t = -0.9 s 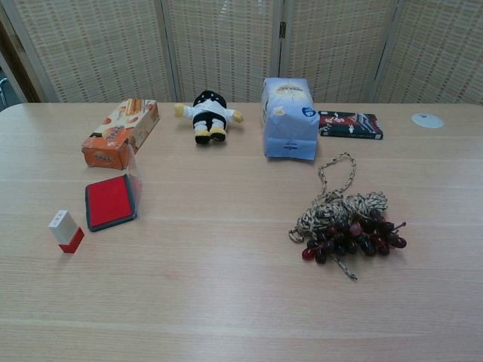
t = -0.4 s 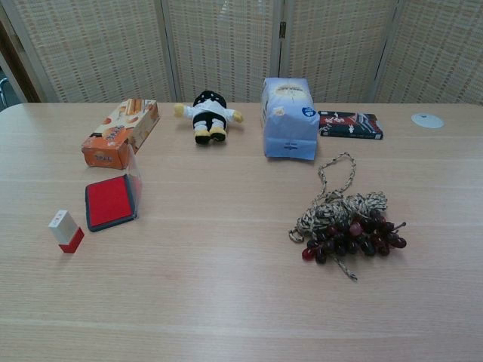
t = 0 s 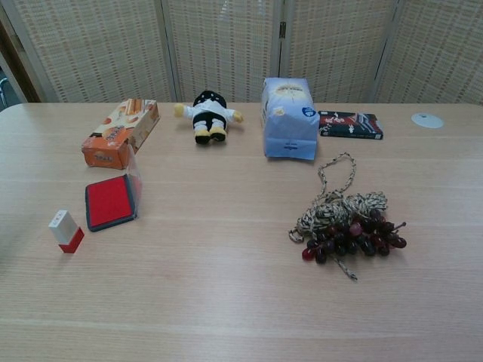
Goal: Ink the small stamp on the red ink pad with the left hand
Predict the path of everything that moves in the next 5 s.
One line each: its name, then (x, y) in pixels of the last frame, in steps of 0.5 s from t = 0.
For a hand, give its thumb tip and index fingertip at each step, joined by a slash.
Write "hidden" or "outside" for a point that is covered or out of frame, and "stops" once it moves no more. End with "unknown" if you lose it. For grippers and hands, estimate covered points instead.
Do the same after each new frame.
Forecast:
small white and red stamp: (66, 232) (66, 232) (66, 232) (66, 232) (66, 232) (66, 232) (66, 232) (66, 232) (67, 224) (74, 205) (89, 189)
left robot hand: outside (5, 210)/(41, 166) (14, 218)/(41, 176) (45, 235)/(63, 194) (50, 238)/(66, 202) (57, 241)/(72, 208) (59, 238)/(71, 212) (60, 236)/(70, 214) (60, 226)/(69, 206) (68, 207)/(76, 188) (85, 190)/(92, 172)

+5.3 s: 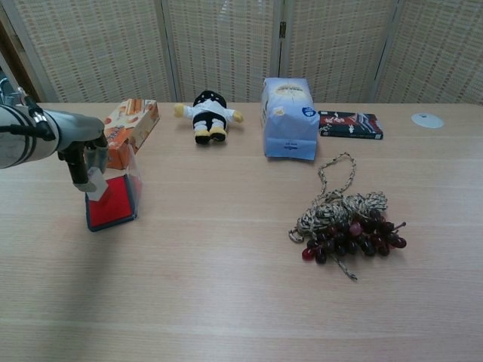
small white and red stamp: (98, 189) (105, 194) (108, 201) (106, 201) (94, 195) (47, 192) (35, 204) (33, 218) (25, 227) stops
left robot hand: (94, 188)/(101, 172) (102, 194)/(109, 178) (104, 201)/(112, 185) (103, 202)/(111, 186) (91, 197)/(99, 180) (42, 194)/(51, 176) (29, 205)/(39, 187) (26, 219)/(37, 202) (27, 226)/(36, 210) (26, 217)/(43, 186) outside

